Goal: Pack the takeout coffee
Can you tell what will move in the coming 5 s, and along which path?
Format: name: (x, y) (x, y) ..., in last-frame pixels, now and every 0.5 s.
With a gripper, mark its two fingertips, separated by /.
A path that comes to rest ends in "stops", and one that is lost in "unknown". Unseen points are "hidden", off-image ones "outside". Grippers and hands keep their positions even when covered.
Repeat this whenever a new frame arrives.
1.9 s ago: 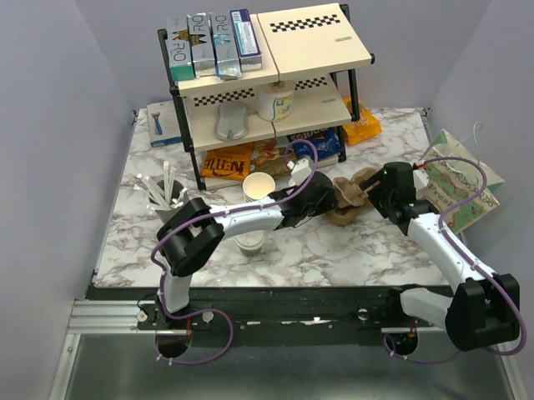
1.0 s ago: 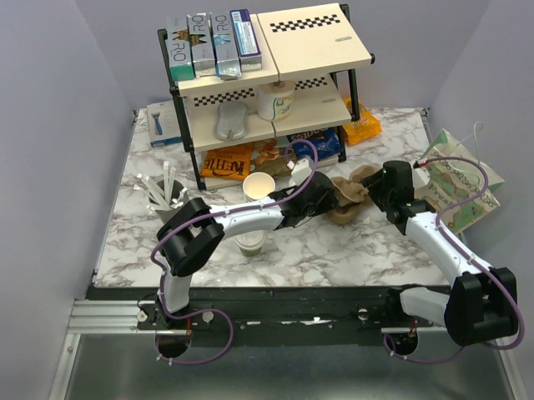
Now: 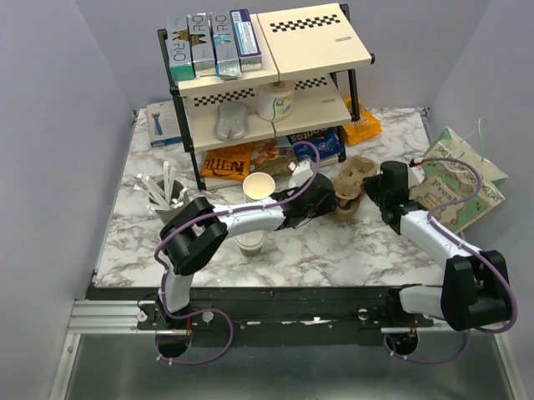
brown pulp cup carrier: (352, 180) (355, 178) (363, 169) (373, 160) (347, 192) (329, 232) (324, 254) (322, 261) stops
brown pulp cup carrier: (356, 194) (360, 198) (360, 200) (359, 199) (357, 193) (357, 191) (357, 191) (358, 190) (359, 189) (364, 185) (370, 179)
green printed paper bag: (458, 181) (455, 184) (449, 187) (443, 188) (444, 188) (447, 187) (448, 187) (449, 187) (443, 190) stops
robot's left gripper: (323, 206)/(335, 203) (323, 207)/(335, 203) (322, 208)/(338, 204) (315, 197)/(338, 192) (291, 191)/(316, 187) (266, 192)/(292, 190) (254, 188)/(280, 185) (253, 188)/(279, 186) (240, 187)/(266, 184) (219, 189)/(245, 185) (214, 193)/(241, 188)
robot's right gripper: (366, 180)/(367, 180) (372, 173)/(372, 173) (378, 166)/(378, 166) (392, 157)/(392, 157) (374, 162)/(374, 162) (330, 218)/(330, 218) (320, 243)/(320, 243) (318, 226)/(335, 220) (319, 237)/(348, 241) (322, 213)/(350, 216) (332, 189)/(359, 194)

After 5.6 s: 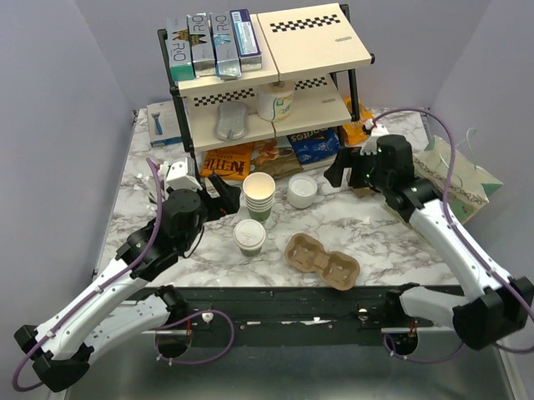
green printed paper bag: (440, 193) (439, 193) (439, 194) (438, 194) (430, 196) (432, 201) (391, 229) (352, 202) (341, 201) (338, 206) (335, 208)
robot's left gripper: (211, 194)/(239, 189) (220, 196)/(246, 192) (213, 201)/(239, 196) (206, 207)/(232, 202) (219, 208)/(244, 204) (220, 206)/(245, 202) (241, 198)/(266, 197) (275, 179)/(298, 185) (290, 166)/(313, 177) (324, 150)/(343, 170) (332, 174)/(340, 185)
robot's right gripper: (326, 173)/(352, 171) (360, 158)/(390, 160) (304, 204)/(324, 185) (362, 156)/(393, 159) (420, 128)/(452, 142) (399, 167)/(410, 171) (345, 200)/(346, 200) (336, 207)/(336, 207) (334, 211)/(334, 211) (331, 218)/(331, 218) (331, 219)/(331, 219)

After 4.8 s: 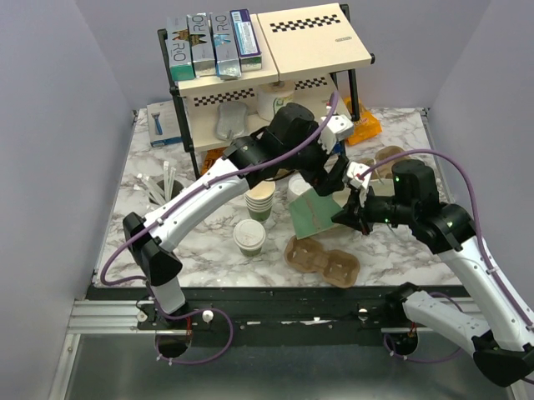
green printed paper bag: (335, 209) (334, 205) (340, 185) (343, 175) (345, 175) (341, 170) (331, 162) (325, 159) (323, 159) stops
robot's left gripper: (328, 164)/(344, 187) (332, 187)/(332, 187) (327, 171)/(327, 171) (311, 168)/(311, 168) (317, 179)/(317, 179) (309, 175)/(309, 175) (298, 169)/(298, 169) (290, 166)/(290, 166) stops
robot's right gripper: (331, 219)/(331, 219) (332, 220)/(345, 199) (361, 185)/(389, 179) (397, 171)/(421, 179) (362, 172)/(383, 182) (394, 198)/(416, 206) (329, 218)/(353, 224) (320, 251)/(342, 254) (318, 262)/(339, 259) (313, 272)/(340, 273) (317, 265)/(334, 268)

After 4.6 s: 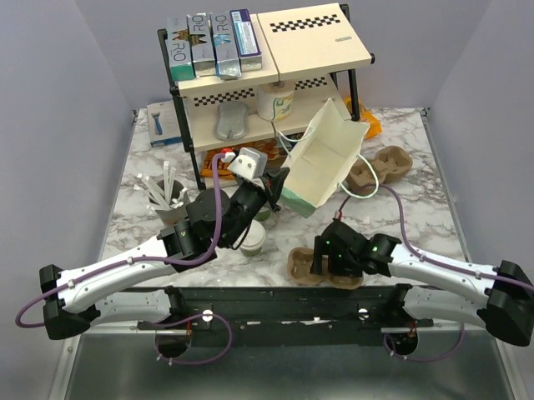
brown pulp cup carrier: (325, 267) (328, 266) (334, 252) (350, 230) (390, 195) (401, 171) (343, 207) (340, 219) (334, 230) (338, 232) (337, 237)
green printed paper bag: (323, 159) (320, 158) (311, 154) (310, 157) (323, 170) (342, 204) (333, 234) (331, 241) (334, 233) (336, 234) (336, 238)
robot's left gripper: (289, 167)/(289, 167) (285, 166)/(285, 166) (279, 164)/(279, 164) (277, 164)/(277, 164) (288, 168)/(288, 168) (327, 200)/(327, 200) (321, 215)/(321, 215) (315, 218)/(315, 218) stops
robot's right gripper: (312, 270)/(338, 272) (320, 264)/(334, 266) (328, 246)/(337, 247) (337, 238)/(344, 239) (391, 188)/(398, 190) (421, 161)/(428, 159) (346, 206)/(350, 199) (346, 216)/(349, 211) (336, 226)/(339, 222) (345, 229)/(349, 226) (342, 231)/(348, 228)

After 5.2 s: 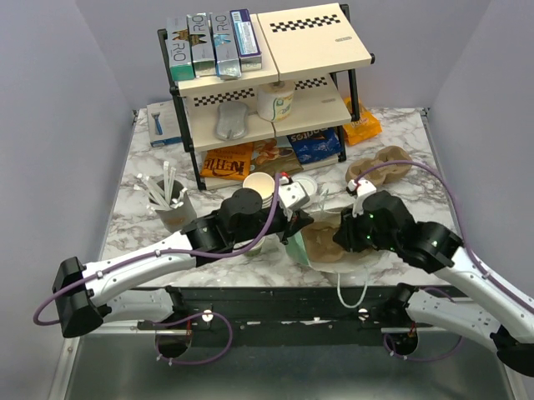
brown pulp cup carrier: (335, 240) (334, 235) (336, 231) (338, 236) (352, 231) (363, 218) (355, 225) hidden hidden (354, 223) hidden
green printed paper bag: (335, 240) (333, 235) (332, 233) (343, 234) (357, 229) (368, 218) (364, 234) (363, 244) (357, 240) (358, 232) (357, 229)
robot's left gripper: (314, 220)/(314, 220) (319, 219)/(319, 219) (319, 216)/(319, 216) (319, 216)/(319, 216) (331, 207)/(331, 207) (350, 192)/(350, 192) (347, 229)/(347, 229) (353, 250)/(353, 250) (344, 247)/(344, 247) (340, 221)/(340, 221) (341, 229)/(341, 229)
robot's right gripper: (335, 237)/(341, 234) (321, 238)/(342, 230) (326, 231)/(351, 221) (334, 233)/(360, 227) (345, 212)/(371, 206) (368, 215)/(392, 217) (351, 241)/(376, 242) (349, 251)/(372, 248) (345, 252)/(367, 250) (338, 234)/(355, 230) (332, 238)/(345, 237)

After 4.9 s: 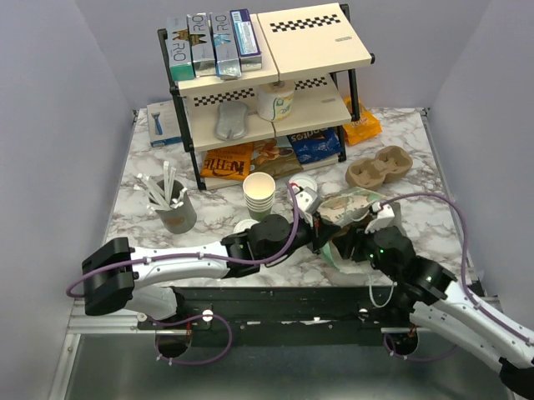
green printed paper bag: (357, 229) (356, 228) (346, 224) (340, 220) (334, 217) (335, 221) (344, 223) (352, 225) (359, 226) (369, 225) (373, 229)
robot's left gripper: (340, 225)/(340, 225) (341, 225)/(341, 225) (343, 231)/(343, 231) (341, 231)/(341, 231) (338, 227)/(338, 227) (339, 235)/(339, 235) (340, 234)/(340, 234) (333, 238)/(333, 238) (346, 239)/(346, 239) (350, 226)/(350, 226) (353, 226)/(353, 226)
robot's right gripper: (333, 239)/(346, 237) (334, 236)/(344, 236) (326, 229)/(336, 231) (311, 221)/(323, 226) (305, 216)/(317, 223) (307, 216)/(318, 223) (308, 212)/(320, 218) (326, 225)/(340, 229) (322, 221)/(340, 227) (339, 225)/(356, 237) (345, 228)/(361, 238)

